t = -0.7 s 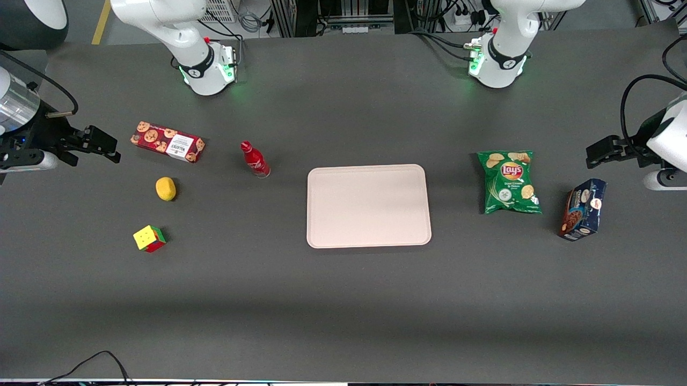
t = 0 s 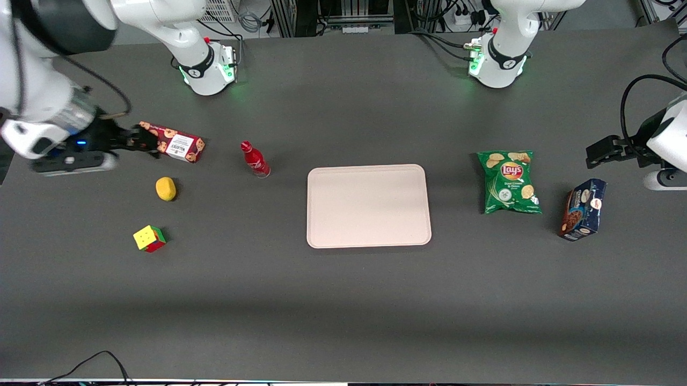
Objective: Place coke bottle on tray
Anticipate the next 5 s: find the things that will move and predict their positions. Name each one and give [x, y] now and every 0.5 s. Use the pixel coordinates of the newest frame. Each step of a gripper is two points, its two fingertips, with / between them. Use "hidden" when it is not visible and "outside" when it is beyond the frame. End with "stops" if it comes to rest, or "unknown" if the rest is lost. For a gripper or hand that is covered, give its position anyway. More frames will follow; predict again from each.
red coke bottle: [255, 160] [255, 160] [255, 160] [255, 160] [255, 160] [255, 160] [255, 160] [256, 161] [257, 161] [272, 170] [295, 184]
gripper: [115, 160]/[154, 156] [195, 158]/[230, 153] [223, 157]/[255, 153] [227, 155]/[257, 152] [232, 152]/[261, 148] [234, 152]/[259, 149] [240, 151]/[256, 149] [245, 151]/[255, 150] [243, 146]/[255, 145] [247, 149]/[260, 148] [283, 172]/[296, 172]

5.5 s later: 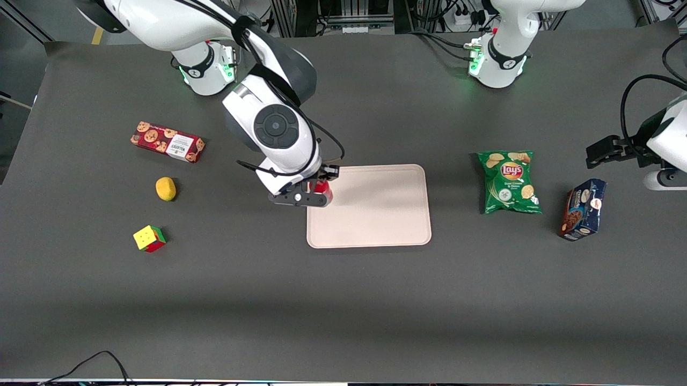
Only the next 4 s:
gripper: [311, 178]/[323, 179] [320, 189]/[331, 190] [321, 191]/[332, 192] [320, 191]/[333, 193] [310, 191]/[341, 195] [255, 196]/[291, 195] [155, 171]/[193, 166] [123, 144]/[160, 138] [105, 142]/[142, 136]

